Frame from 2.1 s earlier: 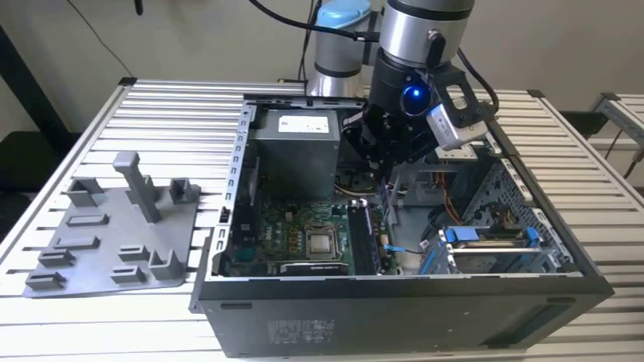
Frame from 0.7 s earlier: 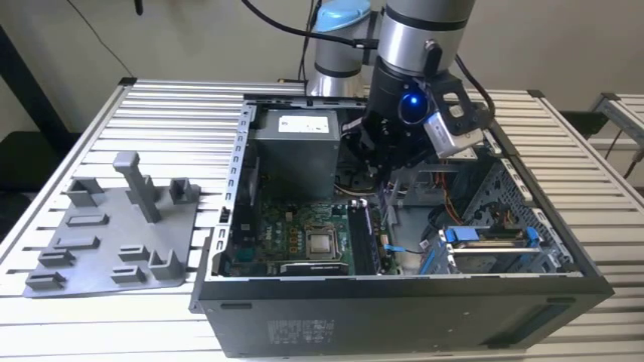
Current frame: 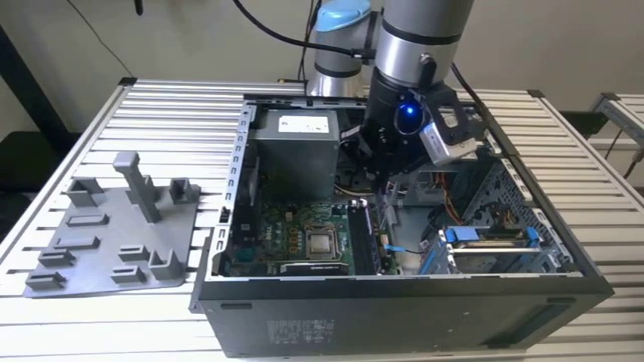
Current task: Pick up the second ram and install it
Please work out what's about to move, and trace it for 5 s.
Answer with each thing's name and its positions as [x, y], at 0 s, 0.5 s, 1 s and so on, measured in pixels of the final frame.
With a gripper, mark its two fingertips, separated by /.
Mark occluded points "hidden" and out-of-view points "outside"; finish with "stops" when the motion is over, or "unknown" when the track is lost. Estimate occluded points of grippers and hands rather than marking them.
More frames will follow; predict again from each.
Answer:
RAM stick: [380, 211] [377, 216] [375, 219] [374, 223] [373, 226] [371, 229] [370, 232] [369, 234] [367, 236] stops
gripper: [379, 189]/[376, 189] [377, 193]/[374, 192] [374, 196]/[371, 196] [372, 200]/[370, 200] [372, 205]/[369, 205] [371, 208]/[368, 208] [370, 211]/[367, 210] [370, 211]/[367, 211] [370, 212]/[367, 212] [368, 216]/[365, 216] [363, 219]/[360, 219]

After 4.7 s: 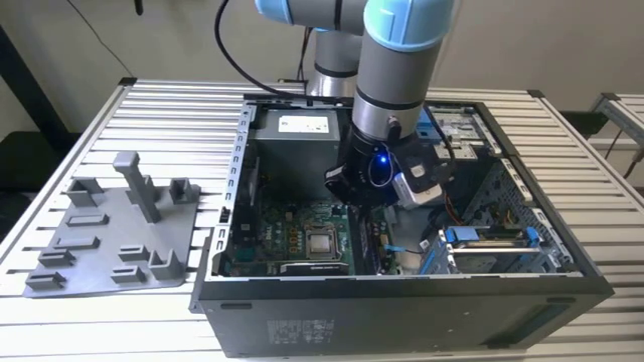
gripper: [365, 218]/[363, 218] [363, 221]/[360, 221] [363, 223]/[360, 223] [363, 227]/[361, 227] [364, 230]/[361, 230] stops

